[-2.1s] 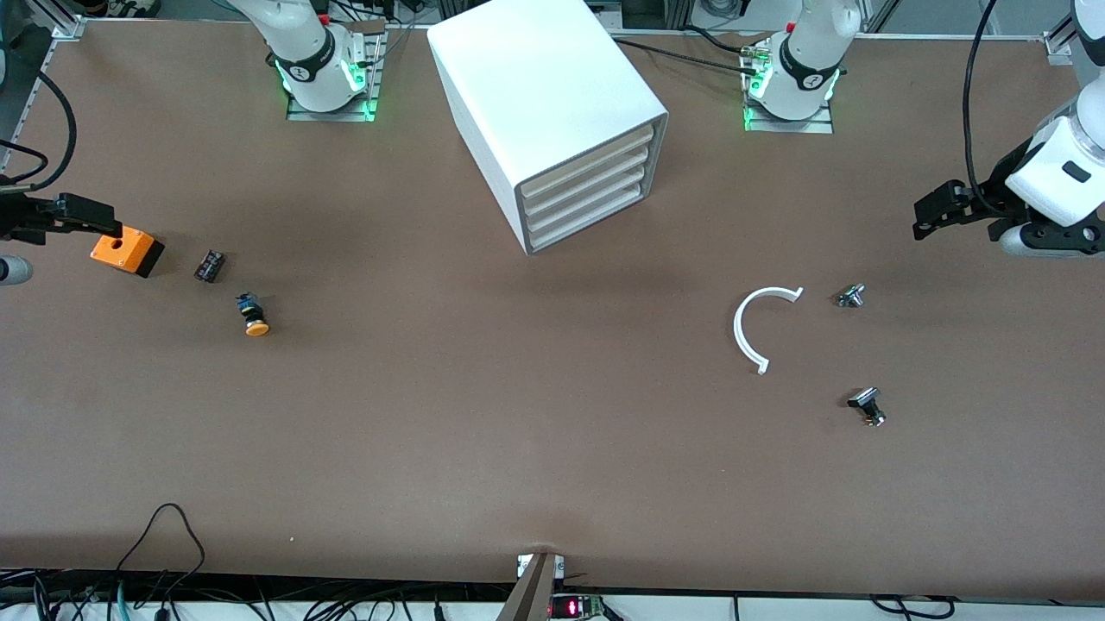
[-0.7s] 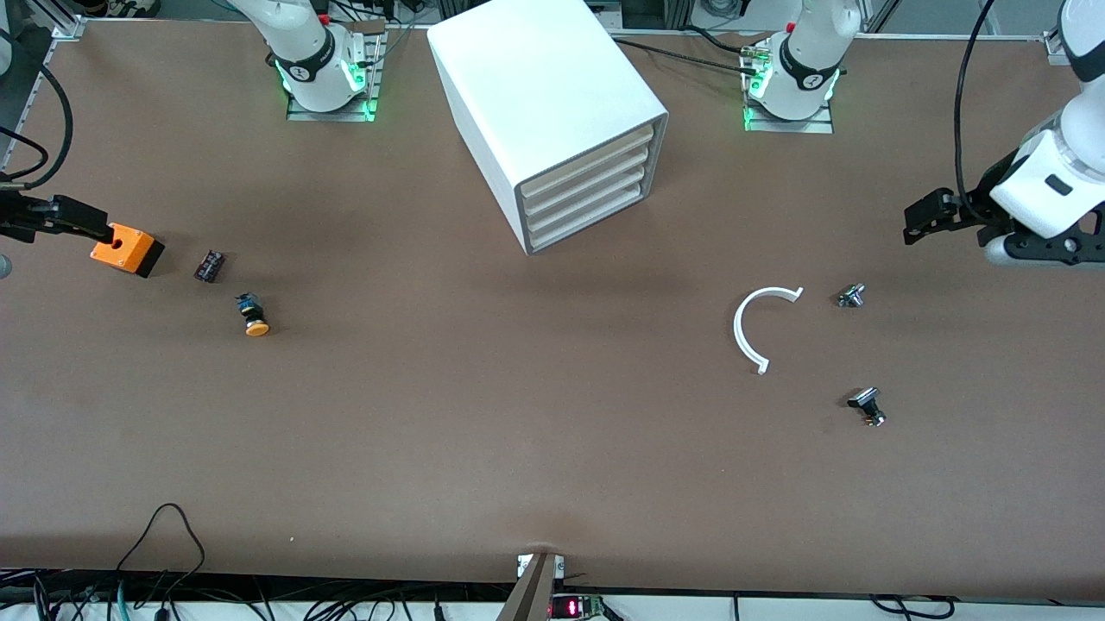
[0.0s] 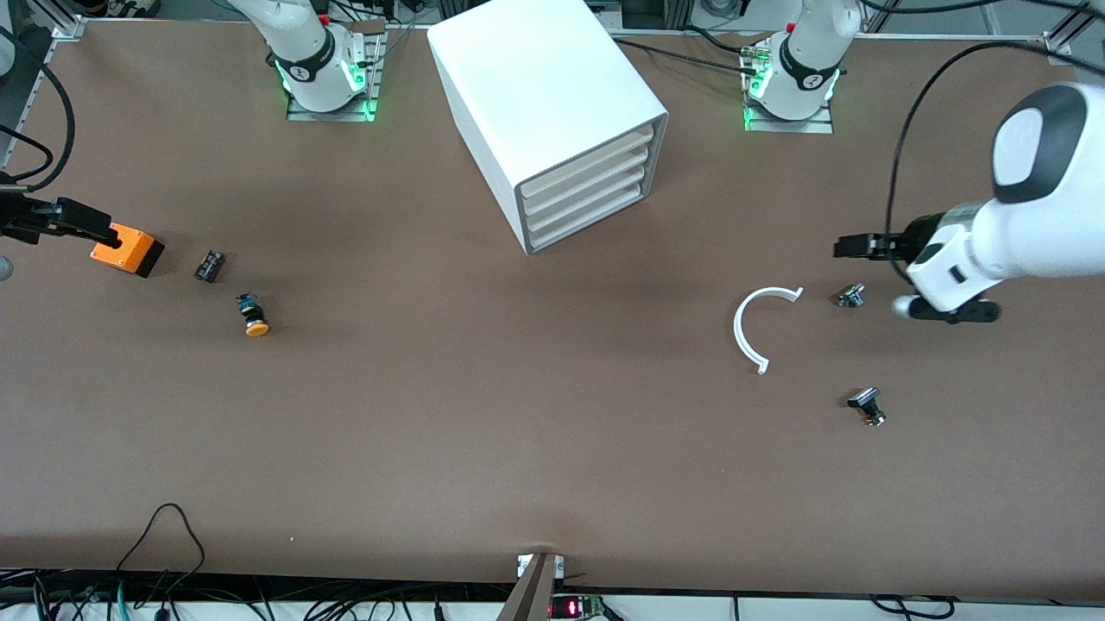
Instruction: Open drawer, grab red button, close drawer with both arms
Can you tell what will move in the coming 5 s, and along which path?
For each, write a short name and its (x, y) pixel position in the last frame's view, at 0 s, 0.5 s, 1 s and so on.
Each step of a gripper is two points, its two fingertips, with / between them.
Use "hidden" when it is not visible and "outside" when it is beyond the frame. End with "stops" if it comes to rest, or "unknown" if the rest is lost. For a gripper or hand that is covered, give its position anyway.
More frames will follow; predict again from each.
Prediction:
white drawer: (559, 112) (559, 112) (559, 112) (559, 112) (569, 134) (587, 168) (608, 205) (616, 219) stops
red push button: hidden hidden hidden hidden (572, 171) (584, 191) (605, 225) (613, 238) stops
robot's left gripper: (833, 250)/(884, 253) (701, 229)/(735, 229) (614, 195)/(639, 203) (598, 168)/(618, 180) (601, 169)/(608, 173) (654, 238)/(658, 241) (671, 262)/(681, 268) (713, 299)/(743, 316) (837, 314)/(883, 339) (939, 277)/(1002, 302) (955, 255)/(1022, 266)
robot's right gripper: (41, 237)/(112, 240) (43, 238)/(114, 240) (93, 257)/(158, 258) (159, 267)/(223, 262) (202, 277)/(256, 239) (268, 300)/(302, 245) (404, 306)/(423, 250) (499, 275)/(503, 219) (528, 280)/(528, 226) (584, 249)/(576, 199) (606, 267)/(596, 221)

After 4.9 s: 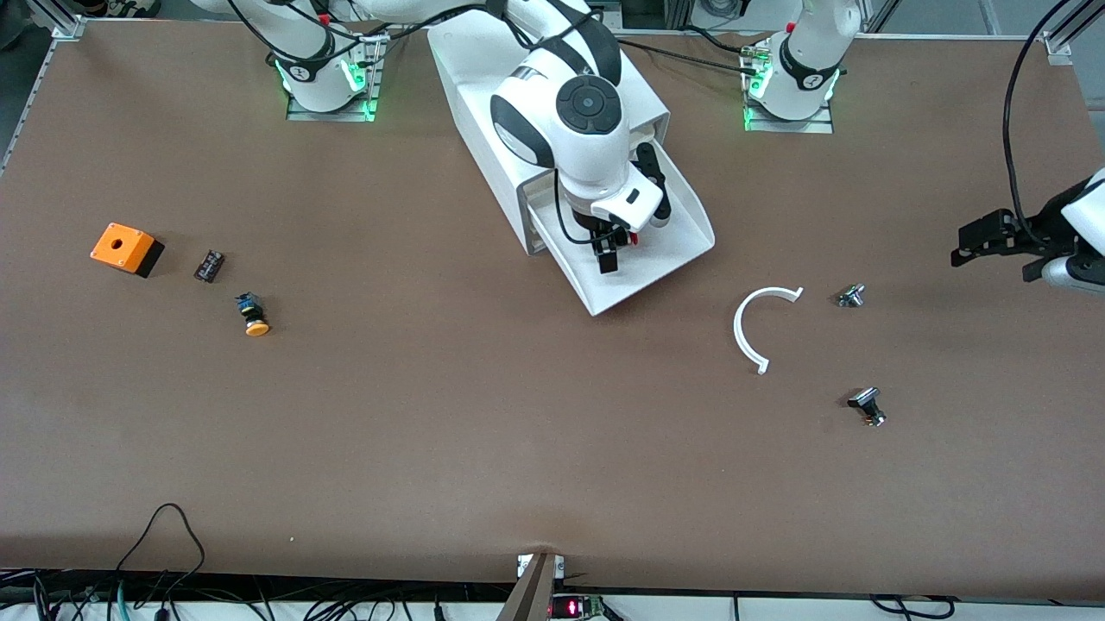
white drawer: (616, 219) (616, 219) (616, 219) (616, 219) (616, 219) (616, 219) (616, 219) (616, 219) (616, 219) (615, 218) (600, 191)
red push button: (613, 238) hidden (613, 238) (619, 246) (619, 252) (569, 274) (447, 325) (360, 349) (327, 334) (314, 322) (310, 321)
robot's left gripper: (955, 261)/(1021, 274) (943, 239)/(1012, 247) (943, 240)/(1013, 246) (940, 240)/(1010, 245) (940, 238)/(1009, 244) (939, 239)/(1009, 245) (910, 275)/(973, 280) (858, 300)/(911, 290) (750, 340)/(793, 320) (675, 321)/(711, 299) (613, 267)/(653, 251)
robot's right gripper: (604, 266)/(594, 220) (608, 276)/(601, 231) (607, 277)/(601, 236) (605, 271)/(603, 251) (615, 265)/(615, 245) (552, 291)/(563, 270) (435, 327)/(457, 314) (321, 344)/(344, 337) (315, 319)/(334, 315) (288, 311)/(320, 309) (251, 298)/(302, 299)

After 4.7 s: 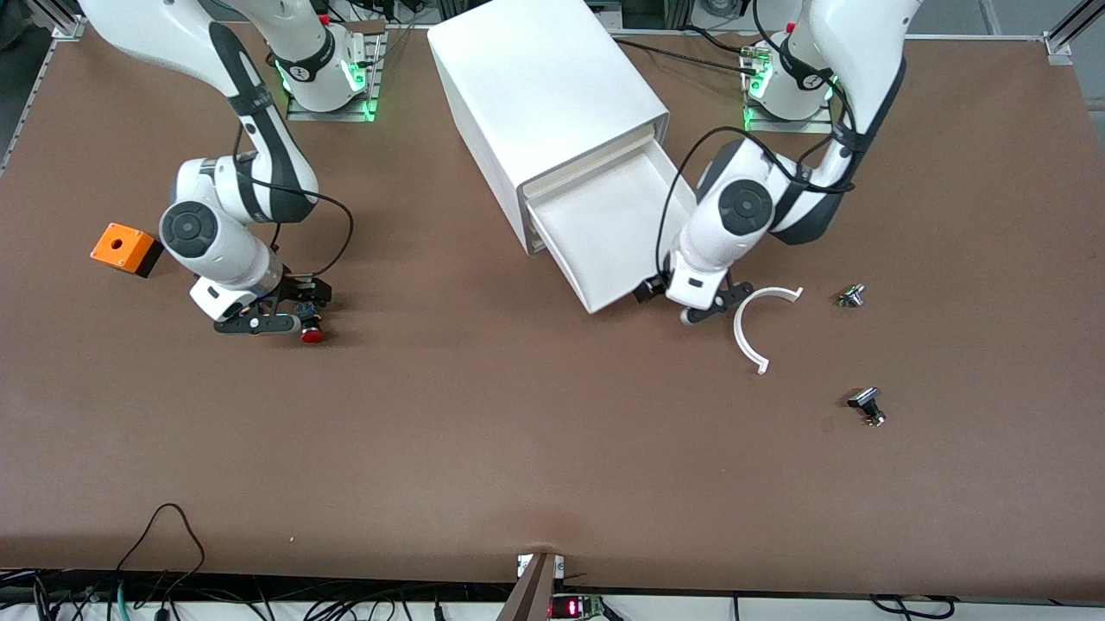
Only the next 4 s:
white drawer: (615, 217) (588, 168) (568, 130) (560, 114) stops
robot's left gripper: (643, 297)/(681, 278) (595, 246)/(635, 230) (577, 216)/(616, 201) (573, 208)/(613, 194) (589, 233)/(627, 217) (717, 292)/(761, 281) (861, 249)/(923, 251) (905, 223)/(977, 226) (903, 224)/(976, 227)
robot's right gripper: (273, 304)/(319, 303) (238, 298)/(291, 299) (199, 301)/(258, 303) (108, 284)/(172, 293) (42, 227)/(116, 235) (71, 246)/(140, 252) (67, 249)/(137, 255) (54, 242)/(126, 243) (53, 231)/(124, 237)

